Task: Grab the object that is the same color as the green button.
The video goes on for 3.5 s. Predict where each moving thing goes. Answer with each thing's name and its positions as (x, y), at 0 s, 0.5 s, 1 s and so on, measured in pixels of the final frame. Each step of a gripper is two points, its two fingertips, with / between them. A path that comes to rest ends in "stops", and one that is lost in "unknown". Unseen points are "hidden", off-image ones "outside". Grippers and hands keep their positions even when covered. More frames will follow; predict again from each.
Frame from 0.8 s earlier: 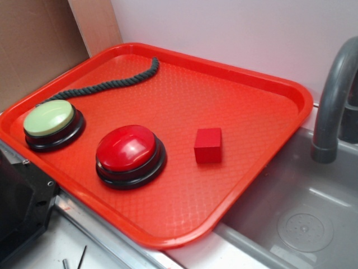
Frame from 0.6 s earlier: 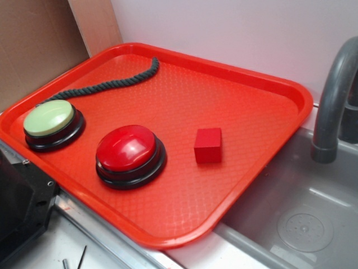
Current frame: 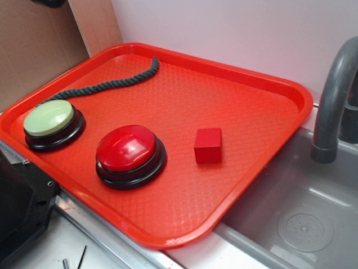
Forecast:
dark green rope: (104, 86) (104, 86) (104, 86) (104, 86) (105, 83) (107, 81) (104, 78) (101, 58)
robot's right gripper: outside/(57, 1) (78, 23)/(95, 36) (99, 53)/(109, 69) (110, 80)/(116, 98) (116, 80)/(118, 91) (117, 84)/(117, 89) (114, 83)/(115, 88) (103, 35)/(110, 37)

